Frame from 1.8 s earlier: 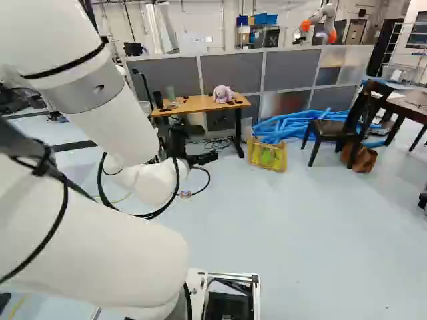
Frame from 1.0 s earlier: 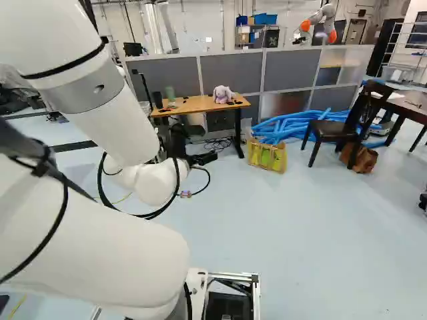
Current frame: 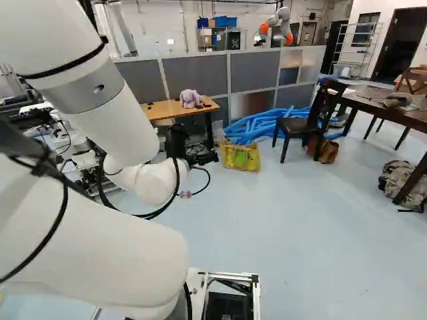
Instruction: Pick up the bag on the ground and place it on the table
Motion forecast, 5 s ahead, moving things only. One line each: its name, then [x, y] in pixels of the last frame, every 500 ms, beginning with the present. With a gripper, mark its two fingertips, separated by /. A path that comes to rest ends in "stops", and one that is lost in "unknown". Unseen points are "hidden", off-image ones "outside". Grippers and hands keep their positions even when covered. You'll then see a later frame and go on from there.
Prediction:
burlap tote bag with yellow print: [240, 157] [235, 160] [230, 164] [227, 169] [223, 175] [218, 182] [213, 190] [207, 199] [208, 208] [208, 218] [209, 227]

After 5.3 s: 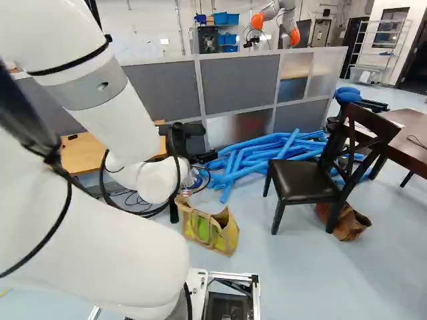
black two-finger gripper: [205, 129]/[217, 155] [207, 131]/[218, 157] [210, 133]/[219, 159] [210, 134]/[219, 161] [210, 136]/[218, 162] [209, 139]/[217, 164] [207, 144]/[215, 167] [203, 150]/[212, 171] [194, 165]/[209, 176] [185, 187]/[206, 180] [183, 199]/[204, 184]

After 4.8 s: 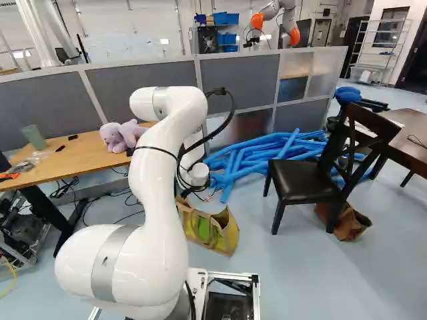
black two-finger gripper: [182, 197]/[204, 182] [184, 202]/[204, 186] [187, 208]/[205, 190] [189, 214]/[206, 195] [192, 221]/[207, 199] [194, 225]/[208, 205] [195, 228]/[208, 209] [200, 223]/[205, 216] [201, 221]/[204, 218] [200, 217]/[203, 215] [199, 214]/[203, 214]

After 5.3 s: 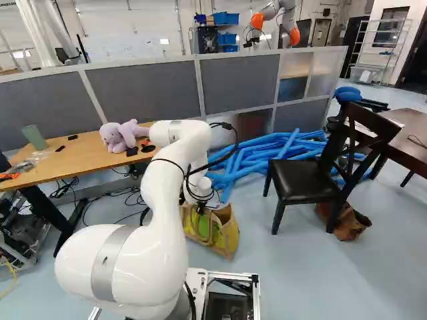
burlap tote bag with yellow print: [209, 227] [210, 225] [213, 224] [215, 223] [216, 222] [218, 220] [219, 218] [219, 213] [216, 209] [211, 207] [206, 205]
black two-finger gripper: [199, 213]/[203, 213] [199, 210]/[203, 209] [201, 207]/[205, 206] [203, 205]/[207, 204] [204, 202]/[208, 201] [205, 198]/[208, 197] [206, 194]/[209, 193] [204, 189]/[208, 187] [200, 183]/[203, 182] [195, 178]/[199, 177] [193, 174]/[197, 173]

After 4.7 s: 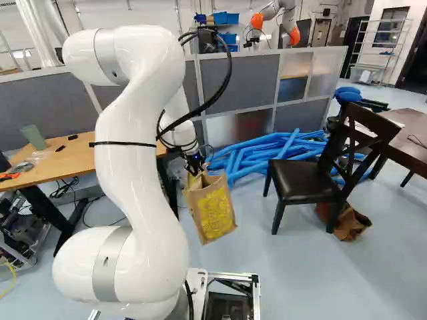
burlap tote bag with yellow print: [209, 206] [204, 205] [200, 203] [197, 199] [196, 194] [195, 188] [191, 182] [186, 176] [183, 171] [183, 166] [189, 158]
black two-finger gripper: [194, 177]/[198, 175] [191, 172]/[195, 171] [189, 168]/[193, 166] [187, 163]/[191, 161] [187, 157]/[191, 156] [186, 151]/[190, 150] [183, 145]/[188, 144] [181, 139]/[186, 138] [179, 133]/[184, 132] [178, 127]/[183, 126] [181, 119]/[186, 118]

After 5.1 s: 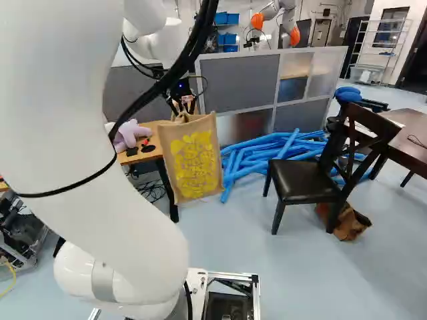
burlap tote bag with yellow print: [191, 157] [186, 148] [186, 141] [185, 139] [184, 136] stops
black two-finger gripper: [181, 117]/[187, 117] [181, 108]/[186, 107] [179, 100]/[185, 99] [178, 95]/[183, 94] [177, 90]/[182, 90] stops

